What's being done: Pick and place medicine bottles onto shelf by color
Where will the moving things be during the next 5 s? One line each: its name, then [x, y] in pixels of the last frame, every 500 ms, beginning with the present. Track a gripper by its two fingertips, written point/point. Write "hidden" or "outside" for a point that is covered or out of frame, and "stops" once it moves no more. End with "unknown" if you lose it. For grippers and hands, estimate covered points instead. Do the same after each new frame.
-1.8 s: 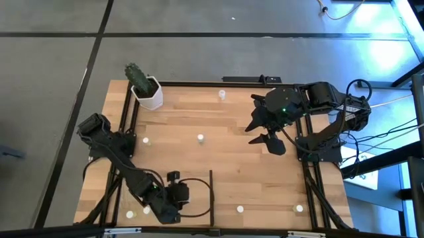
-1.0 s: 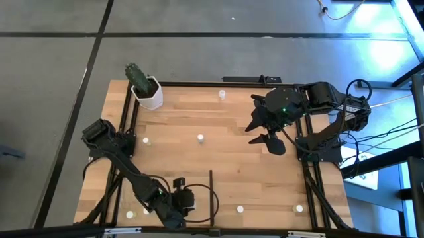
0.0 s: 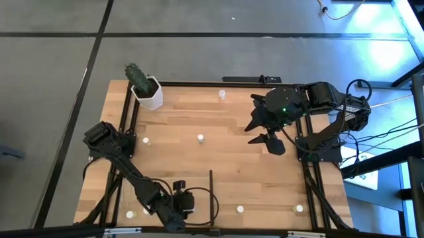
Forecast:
robot's left gripper: [192, 203]/[192, 211] [192, 202]/[193, 213] [193, 202]/[193, 215] [189, 192]/[189, 206] [182, 163]/[185, 175] [174, 144]/[182, 152] [160, 135]/[171, 139] [150, 136]/[160, 141] [142, 137]/[151, 143] stops
robot's right gripper: [248, 143]/[245, 132] [248, 143]/[245, 132] [248, 143]/[245, 132] [248, 143]/[245, 132] [248, 143]/[245, 132] [247, 143]/[244, 132] [245, 137]/[243, 126] [236, 126]/[237, 115] [231, 129]/[233, 118] stops

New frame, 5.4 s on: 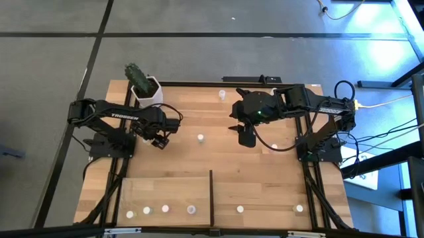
robot's left gripper: [143, 137]/[152, 143] [143, 138]/[152, 144] [143, 139]/[151, 145] [142, 139]/[150, 146] [143, 139]/[150, 144] [144, 141]/[148, 144] [151, 141]/[155, 144] [156, 155]/[160, 159] [139, 178]/[143, 182] [127, 187]/[130, 191] [128, 196]/[131, 200]
robot's right gripper: [229, 128]/[230, 117] [229, 128]/[230, 117] [228, 128]/[229, 117] [228, 128]/[229, 116] [226, 127]/[227, 116] [226, 127]/[227, 116] [226, 127]/[227, 116] [229, 140]/[226, 129] [233, 149]/[227, 138] stops

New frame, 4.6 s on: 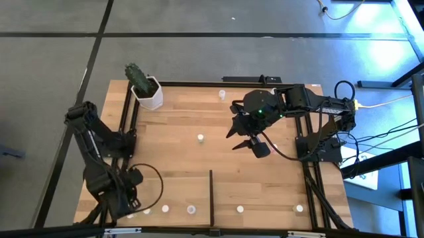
robot's left gripper: [128, 189]/[131, 194] [128, 196]/[131, 201] [127, 198]/[130, 203] [127, 199]/[130, 203] [127, 200]/[130, 204] [127, 200]/[130, 205] [127, 200]/[131, 205] [126, 198]/[132, 206] [124, 198]/[130, 206] [141, 184]/[146, 192] [163, 158]/[168, 167]

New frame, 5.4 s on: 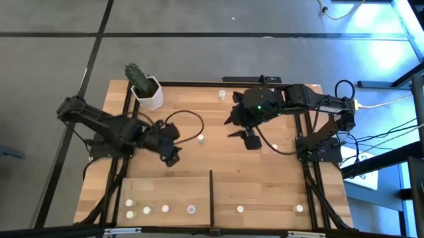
green medicine bottle: [201, 139] [201, 139] [201, 139] [201, 139] [201, 139] [201, 139] [201, 139] [200, 139] [200, 138] [194, 139] [179, 154]
robot's left gripper: [177, 140]/[181, 149] [190, 131]/[192, 141] [197, 130]/[198, 139] [198, 131]/[199, 140] [200, 133]/[201, 142] [201, 135]/[202, 143] [203, 132]/[205, 141] [203, 133]/[204, 140] [203, 136]/[204, 140] [201, 137]/[201, 141] [184, 147]/[185, 152]

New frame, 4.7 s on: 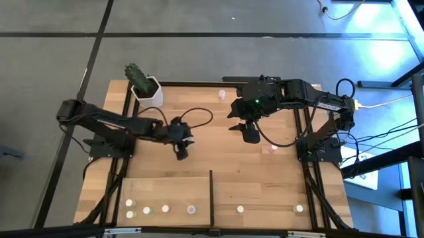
green medicine bottle: [190, 140] [172, 163] [157, 183] [149, 194] stops
robot's left gripper: [193, 138]/[194, 142] [177, 158]/[178, 163] [157, 181]/[158, 185] [151, 191]/[152, 195] [151, 191]/[152, 195] [151, 190]/[152, 194] [150, 191]/[151, 196] [150, 191]/[151, 196] [149, 189]/[151, 198] [148, 188]/[149, 198] [148, 174]/[150, 185]
robot's right gripper: [229, 129]/[228, 118] [229, 130]/[228, 118] [232, 139]/[228, 128] stops

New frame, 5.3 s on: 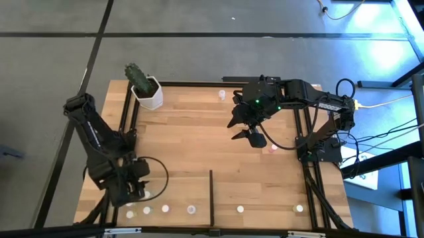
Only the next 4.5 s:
robot's left gripper: [146, 171]/[149, 181] [146, 175]/[149, 185] [148, 176]/[150, 187] [148, 177]/[150, 187] [147, 180]/[149, 190] [147, 179]/[149, 189] [146, 178]/[148, 188] [145, 179]/[146, 189] [146, 166]/[149, 176] [156, 160]/[160, 169]

